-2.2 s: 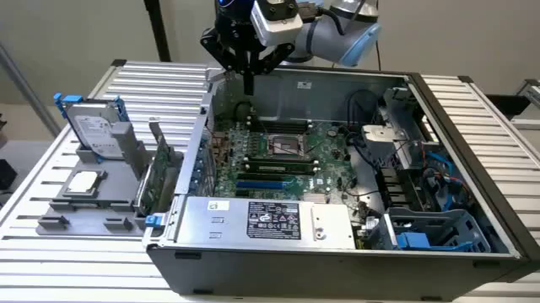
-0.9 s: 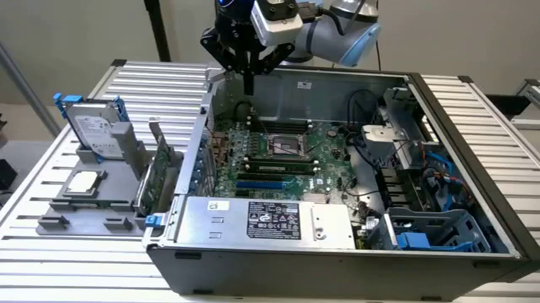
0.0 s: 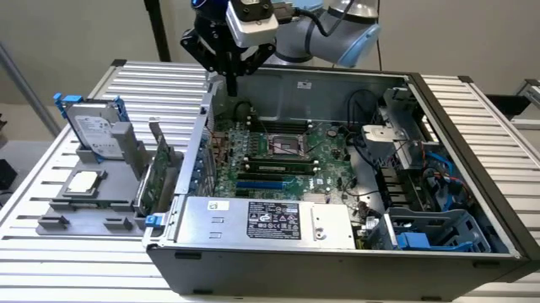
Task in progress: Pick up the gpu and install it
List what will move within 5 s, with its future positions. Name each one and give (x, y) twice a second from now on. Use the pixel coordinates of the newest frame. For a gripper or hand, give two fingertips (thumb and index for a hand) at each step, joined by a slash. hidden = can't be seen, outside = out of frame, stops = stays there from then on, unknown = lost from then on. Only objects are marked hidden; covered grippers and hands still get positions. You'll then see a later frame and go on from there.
human hand on the right: outside outside outside outside (13, 110)/(27, 122) (57, 82)/(67, 94) outside outside outside outside (433, 61)/(436, 64)
gripper: (232, 94)/(232, 94) (217, 96)/(217, 96) (201, 98)/(201, 98) (185, 100)/(185, 100) (171, 103)/(171, 103) (159, 107)/(159, 107) (150, 113)/(150, 113) (140, 118)/(140, 118) (134, 124)/(134, 124) (124, 128)/(124, 128) (124, 128)/(124, 128)

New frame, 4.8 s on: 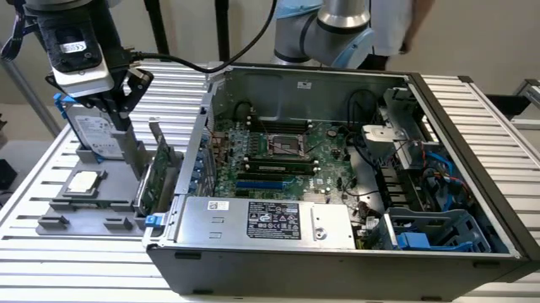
human hand on the right: (402, 51)/(404, 54) (480, 76)/(485, 80) outside outside outside outside outside outside outside outside outside
gripper: (124, 128)/(124, 128) (124, 128)/(124, 128) (124, 128)/(124, 128) (150, 124)/(93, 119) (150, 124)/(93, 119) (151, 128)/(95, 123) (153, 133)/(97, 128) (154, 137)/(99, 132) (156, 142)/(102, 137) (157, 146)/(104, 141) (158, 150)/(106, 145)

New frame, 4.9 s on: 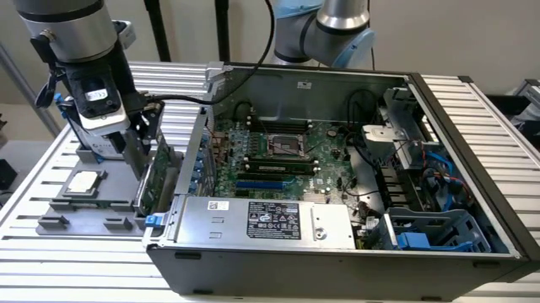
gripper: (158, 149)/(105, 144) (159, 153)/(107, 148) (161, 157)/(109, 152) (162, 161)/(111, 156) (163, 164)/(113, 159) (165, 167)/(116, 163) (168, 168)/(120, 164) (170, 169)/(123, 165) stops

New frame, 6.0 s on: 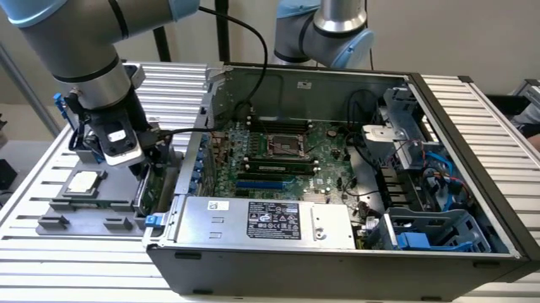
gripper: (169, 171)/(123, 169) (170, 171)/(125, 169) (153, 175)/(148, 175) (154, 175)/(149, 175) (154, 175)/(149, 175) (153, 175)/(149, 175) (152, 176)/(147, 175) (151, 177)/(146, 176) (150, 176)/(145, 176) stops

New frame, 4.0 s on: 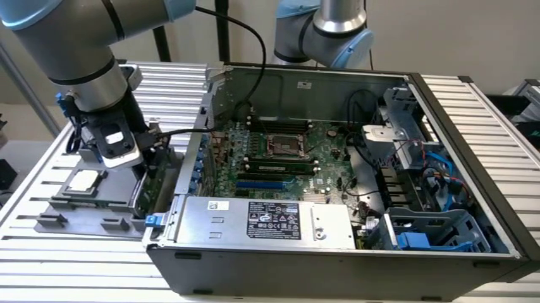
green graphics card: (150, 177) (150, 175) (148, 172) (146, 169) (143, 163) (140, 156) (138, 149) (140, 141) (143, 134) (146, 126) (149, 119)
gripper: (150, 176)/(145, 176) (150, 175)/(145, 174) (149, 172)/(144, 172) (147, 168)/(141, 168) (144, 162)/(138, 161) (141, 153)/(135, 153) (139, 144)/(133, 144) (137, 135)/(131, 135) (136, 126)/(130, 126) (141, 116)/(135, 116) (150, 105)/(143, 105)

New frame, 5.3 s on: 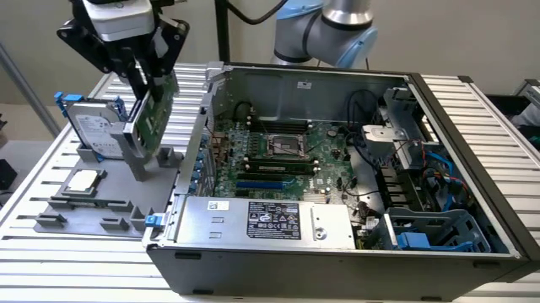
green graphics card: (151, 114) (165, 111) (180, 107) (194, 103) (208, 99) (229, 104) (250, 109) (269, 113) (289, 116) (296, 117) (300, 118)
gripper: (155, 98)/(149, 98) (168, 86)/(160, 85) (183, 79)/(176, 79) (201, 80)/(194, 79) (220, 81)/(212, 81) (239, 88)/(231, 87) (257, 94)/(250, 94) (274, 100)/(267, 99) (291, 103)/(284, 103) (302, 104)/(296, 104) (302, 106)/(296, 105)

